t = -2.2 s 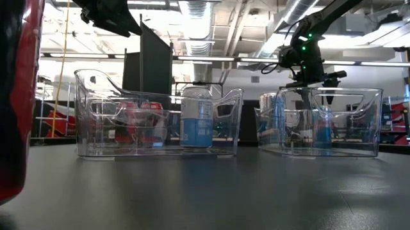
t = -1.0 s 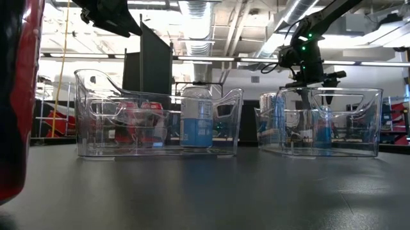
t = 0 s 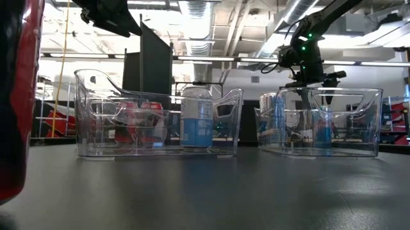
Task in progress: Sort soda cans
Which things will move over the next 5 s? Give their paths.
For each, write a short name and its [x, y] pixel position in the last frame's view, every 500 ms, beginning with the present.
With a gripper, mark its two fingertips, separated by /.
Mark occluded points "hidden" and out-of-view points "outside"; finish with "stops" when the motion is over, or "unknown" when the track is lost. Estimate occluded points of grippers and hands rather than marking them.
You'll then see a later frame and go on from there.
robot's left gripper: [131, 35]/[141, 35] [131, 35]/[141, 35] [131, 35]/[141, 35] [131, 35]/[141, 35] [130, 36]/[141, 35] [130, 36]/[141, 35] [130, 36]/[141, 35] [130, 36]/[141, 36] [130, 36]/[141, 36] [131, 39]/[142, 40] [142, 35]/[150, 38]
robot's right gripper: [310, 110]/[329, 105] [310, 110]/[329, 105] [310, 110]/[329, 105] [310, 110]/[329, 105] [310, 111]/[329, 106] [311, 111]/[329, 106] [310, 111]/[328, 107] [309, 111]/[326, 107] [306, 109]/[323, 104] [294, 100]/[311, 97] [303, 103]/[327, 100]

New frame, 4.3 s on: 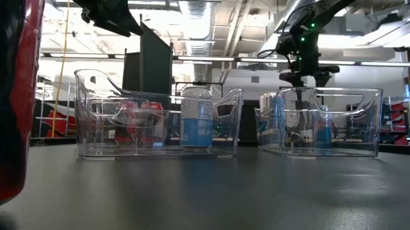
robot's left gripper: [131, 35]/[142, 35] [135, 37]/[146, 40] [147, 35]/[152, 38] [151, 44]/[154, 46] [154, 45]/[154, 45] stops
robot's right gripper: [299, 101]/[316, 98] [298, 101]/[317, 99] [302, 103]/[328, 100] [303, 106]/[331, 102] [307, 111]/[335, 106] [310, 111]/[338, 104] [311, 111]/[339, 104] [313, 118]/[341, 111] [312, 120]/[339, 114] [312, 122]/[338, 118] [314, 121]/[332, 118]

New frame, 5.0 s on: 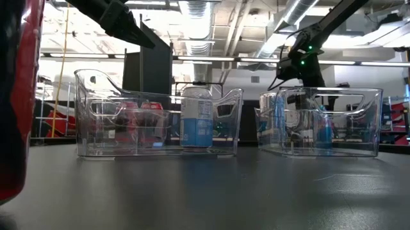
slim blue Red Bull can: [323, 127] [320, 125] [304, 97] [307, 70] [308, 65] [306, 87] [303, 99] [304, 104] [305, 116] [303, 121] [303, 121]
robot's left gripper: [154, 47]/[153, 48] [154, 47]/[153, 48] [154, 47]/[154, 48] [153, 49]/[156, 50] [151, 54]/[155, 55] [150, 56]/[154, 57] stops
robot's right gripper: [314, 121]/[332, 118] [311, 120]/[327, 116] [295, 87]/[311, 85] [292, 39]/[305, 43] [297, 60]/[313, 60] [294, 84]/[312, 81] [292, 91]/[312, 87] [297, 100]/[317, 95] [291, 110]/[310, 107] [292, 114]/[312, 112] [290, 114]/[314, 111]

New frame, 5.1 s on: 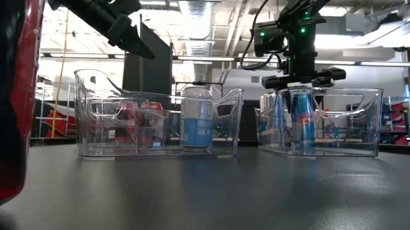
robot's left gripper: [151, 57]/[153, 59] [151, 58]/[153, 59] [152, 56]/[155, 57] [154, 51]/[159, 48] [154, 51]/[161, 45] [154, 50]/[161, 45] [155, 50]/[157, 45] [156, 36]/[155, 26] stops
robot's right gripper: [289, 114]/[315, 111] [286, 99]/[314, 96] [283, 67]/[305, 65] [373, 37]/[360, 48] outside outside outside outside outside outside outside

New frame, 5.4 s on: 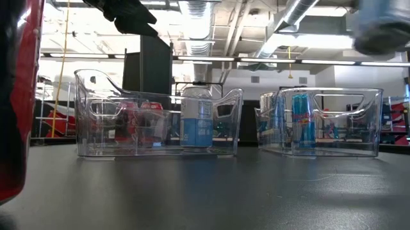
white and blue can: [385, 11] [260, 3] [231, 35] [212, 62] [214, 93] [213, 102] [213, 111] [213, 114] stops
robot's left gripper: [157, 35]/[155, 24] [153, 40]/[155, 30] [148, 46]/[148, 40] [145, 44]/[144, 37] [144, 45]/[144, 38] [143, 46]/[143, 39] [143, 46]/[143, 39] [143, 47]/[143, 40] [143, 47]/[143, 40] [142, 46]/[141, 38] [144, 42]/[141, 31]
robot's right gripper: outside/[374, 21] outside/[255, 9] [217, 27]/[206, 38] [217, 63]/[206, 69] [222, 94]/[210, 98] [223, 104]/[210, 107] [223, 104]/[210, 107] [225, 100]/[211, 103] [215, 62]/[203, 70] outside/[230, 12] outside

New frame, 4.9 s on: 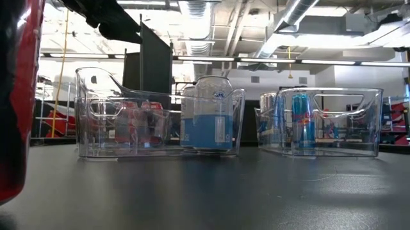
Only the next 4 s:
robot's left gripper: [143, 42]/[140, 32] [159, 48]/[155, 39] [171, 44]/[170, 35] [172, 41]/[171, 31] [171, 43]/[169, 31] [169, 44]/[166, 32] [168, 46]/[165, 35] stops

